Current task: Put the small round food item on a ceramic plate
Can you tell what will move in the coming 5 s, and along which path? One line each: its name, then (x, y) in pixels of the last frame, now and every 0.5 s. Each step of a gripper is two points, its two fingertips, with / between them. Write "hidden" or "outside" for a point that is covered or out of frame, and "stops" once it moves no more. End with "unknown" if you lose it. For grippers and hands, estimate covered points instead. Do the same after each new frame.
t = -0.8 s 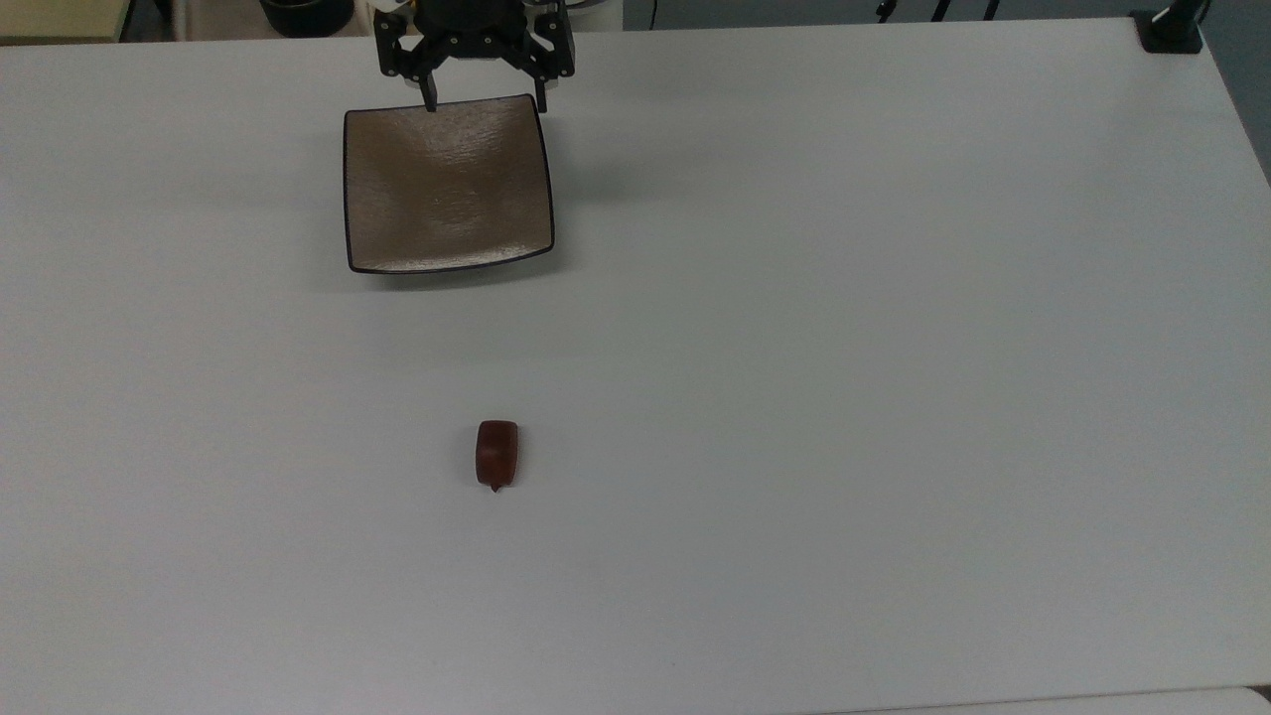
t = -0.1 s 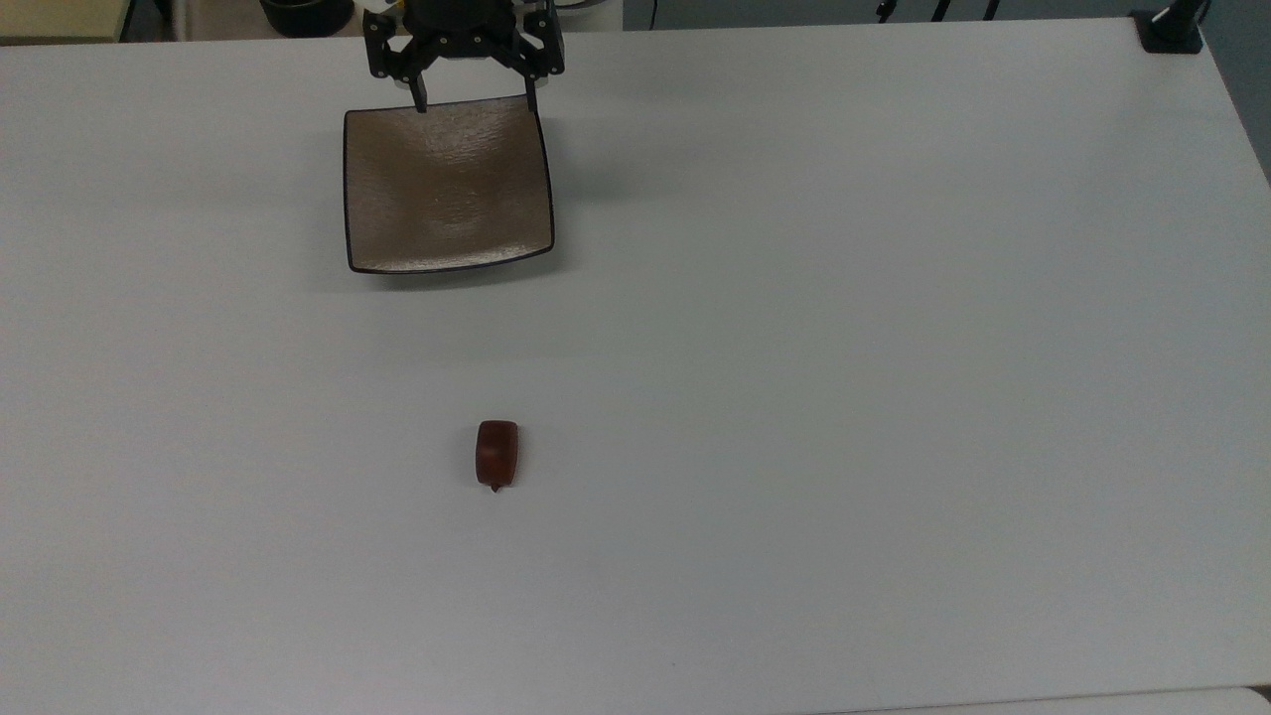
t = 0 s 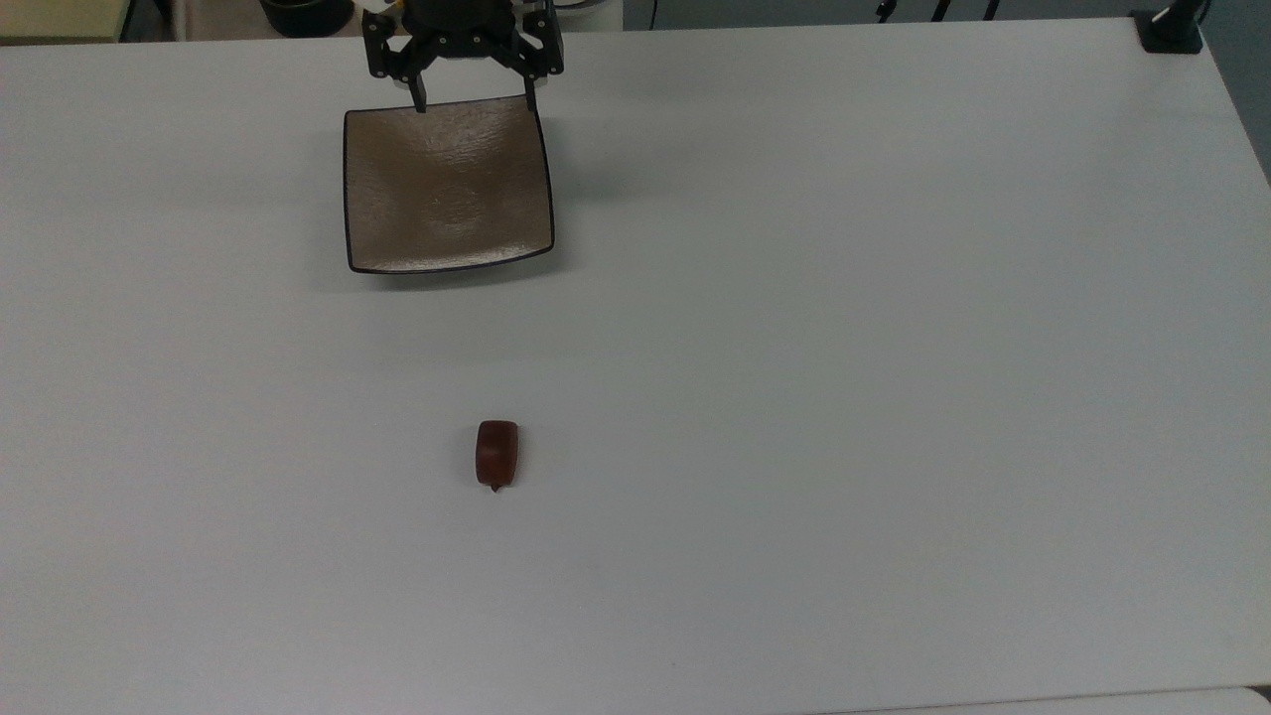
small reddish-brown sausage: (496, 455) (496, 455) (496, 455) (496, 455) (496, 455) (500, 457) (497, 456) (468, 418) (481, 312) (500, 246) (482, 211)
black two-finger gripper: (421, 111)/(532, 109) (428, 117)/(540, 113) (420, 207)/(531, 209) (429, 339)/(537, 346) (450, 426)/(552, 437) (472, 454)/(540, 461) (482, 460)/(515, 460) (454, 422)/(485, 420) (466, 315)/(498, 312) (486, 249)/(516, 244) (468, 213)/(497, 207)

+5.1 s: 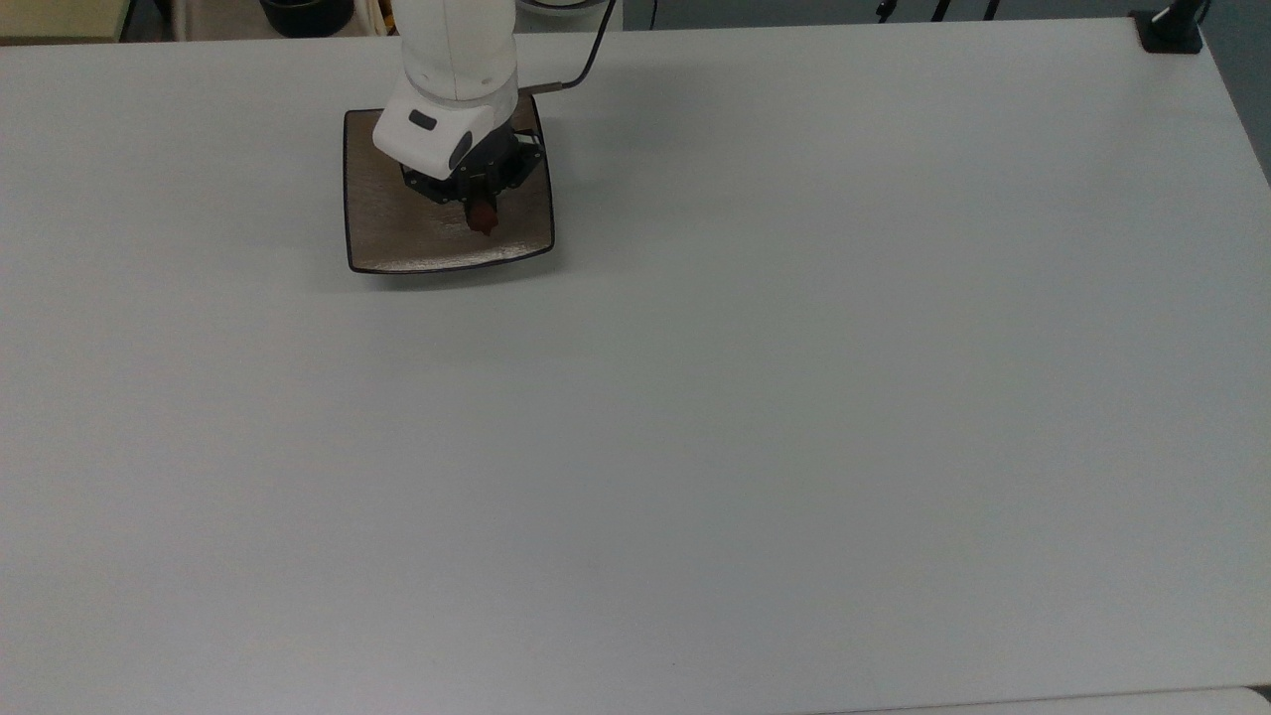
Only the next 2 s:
black two-finger gripper: (465, 209)/(495, 203) (433, 218)/(517, 197) (411, 189)/(511, 174) (432, 112)/(541, 103) (495, 89)/(606, 87)

